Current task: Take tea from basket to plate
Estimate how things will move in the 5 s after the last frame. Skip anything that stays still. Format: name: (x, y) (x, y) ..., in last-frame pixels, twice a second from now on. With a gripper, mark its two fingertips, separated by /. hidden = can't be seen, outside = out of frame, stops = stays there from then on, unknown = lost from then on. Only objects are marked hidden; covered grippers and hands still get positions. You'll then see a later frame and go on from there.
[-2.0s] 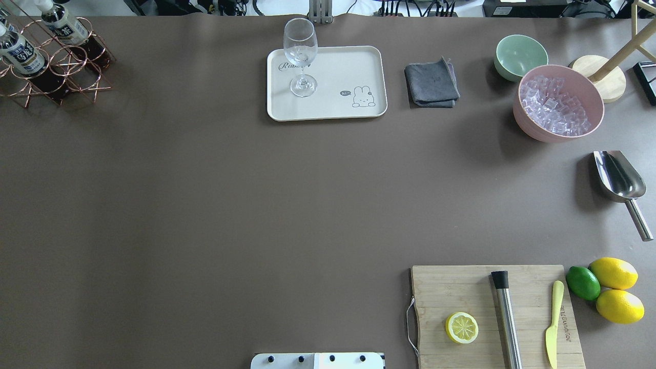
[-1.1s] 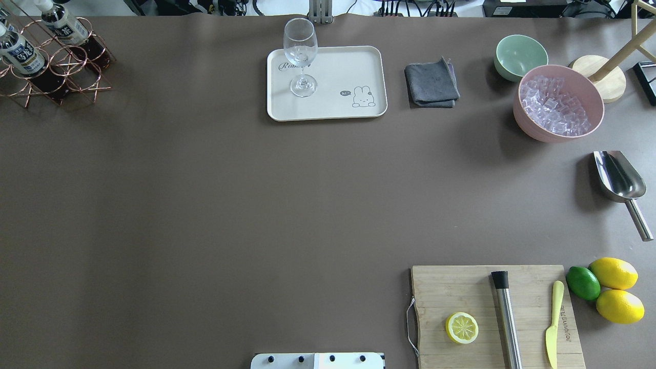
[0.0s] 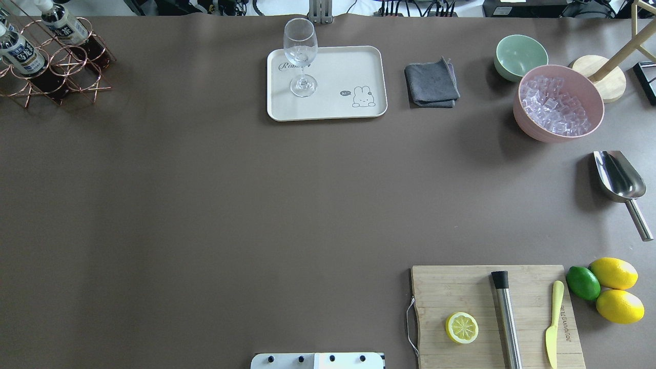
robot's right gripper: outside outside outside (655, 146)/outside (631, 137)/outside (570, 137)/(602, 123) (526, 137)/(552, 118) (498, 127)/(518, 102) (498, 120)/(514, 91) (482, 114)/(498, 84) (453, 131)/(467, 98)

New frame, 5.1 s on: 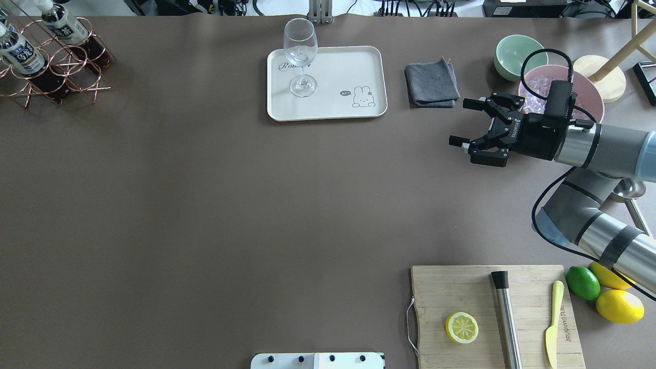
copper wire basket: (49, 62) (49, 65) (48, 69) (51, 88) (91, 129) (172, 165) (244, 195) (281, 209) (297, 211) (305, 209) (312, 207)
tea bottle with white cap: (75, 36) (75, 38) (75, 40) (77, 57) (126, 97) (219, 136) (288, 165) (324, 178) (338, 180) (346, 177) (352, 175)
tea bottle with white cap: (30, 60) (28, 64) (25, 70) (23, 91) (69, 138) (164, 180) (238, 210) (277, 225) (293, 227) (302, 224) (309, 221)
tea bottle with white cap: (7, 33) (8, 34) (10, 36) (9, 56) (44, 99) (129, 134) (203, 169) (235, 184) (249, 186) (258, 185) (264, 183)
robot's left gripper: outside outside outside outside outside (125, 103)/(127, 90) (218, 152)/(219, 139) (267, 168)/(267, 155) (294, 172)/(294, 159) (305, 167)/(305, 155) (306, 167)/(306, 154)
robot's right gripper: (449, 137)/(462, 103) (452, 140)/(465, 105) (453, 143)/(465, 108) (440, 148)/(452, 113) (438, 152)/(448, 117) (437, 153)/(448, 118) (437, 158)/(447, 123) (436, 161)/(446, 126) (435, 164)/(445, 129) (435, 170)/(443, 130) (414, 182)/(419, 141)

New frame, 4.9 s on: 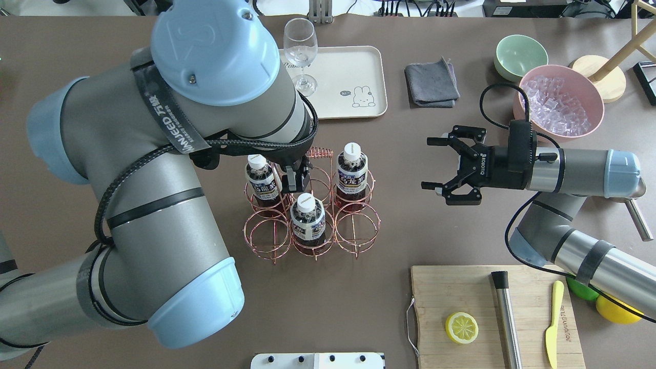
tea bottle with white cap: (352, 175) (353, 175) (354, 175) (354, 176) (354, 177) (354, 177) (355, 172) (363, 146) (372, 115) (391, 73) (405, 38)
robot's right gripper: (421, 182)/(427, 142) (392, 174)/(398, 134) (368, 162)/(376, 124) (355, 170)/(363, 134) (345, 170)/(351, 140) (343, 166)/(347, 144) (345, 159)/(348, 145) (347, 138)/(351, 124) (354, 95)/(358, 81) (388, 34)/(394, 21) outside

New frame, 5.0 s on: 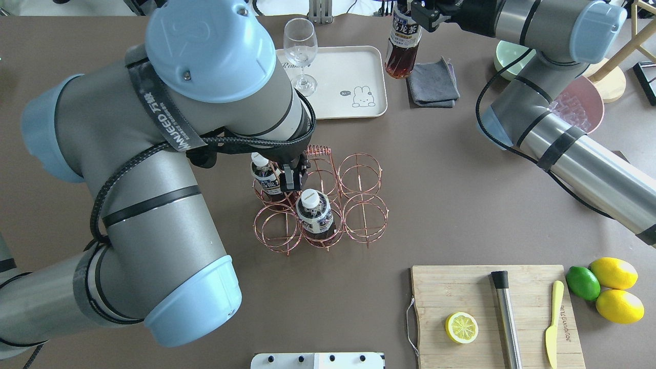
copper wire basket: (320, 202) (320, 202) (320, 202) (320, 202) (320, 202) (320, 202) (320, 202) (320, 202) (318, 194) (288, 163) (217, 149)
tea bottle with white cap: (405, 38) (393, 38) (372, 44) (361, 52) (357, 59) (355, 64) stops
tea bottle with white cap: (317, 216) (317, 216) (317, 216) (317, 216) (317, 216) (317, 216) (317, 216) (317, 216) (313, 210) (281, 179) (207, 164)
tea bottle with white cap: (269, 177) (269, 177) (269, 177) (269, 177) (269, 177) (269, 177) (269, 177) (269, 177) (267, 170) (236, 141) (168, 117)
robot's left gripper: (304, 165)/(304, 153) (303, 165)/(303, 153) (302, 165)/(302, 153) (302, 167)/(302, 154) (302, 167)/(301, 155) (302, 167)/(302, 155) (302, 166)/(301, 154) (302, 165)/(302, 153) (297, 157)/(297, 144) (254, 113)/(254, 100) (163, 86)/(164, 72)
robot's right gripper: outside (385, 5)/outside (365, 11)/(376, 4) (353, 21)/(365, 14) (349, 30)/(361, 23) (350, 36)/(362, 29) (344, 38)/(365, 26) (344, 37)/(375, 17) (364, 38)/(390, 14) (386, 47)/(409, 22) (400, 64)/(423, 40)

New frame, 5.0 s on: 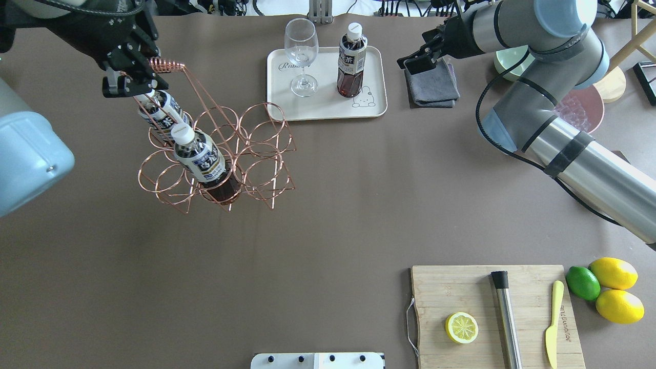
copper wire basket: (216, 149) (106, 110) (38, 79) (13, 65) (19, 60) (27, 60) (32, 64) (38, 65) stops
tea bottle with white cap: (206, 164) (85, 119) (18, 95) (1, 87) (4, 80) (9, 77) (12, 77) stops
tea bottle with white cap: (167, 117) (60, 76) hidden hidden hidden (3, 56) stops
robot's left gripper: (162, 85)/(163, 72) (8, 39)/(12, 27) outside outside outside outside outside outside outside outside outside
robot's right gripper: (401, 64)/(423, 40) (466, 96)/(491, 79) (558, 138)/(587, 128) (648, 183)/outside outside outside outside outside outside outside outside

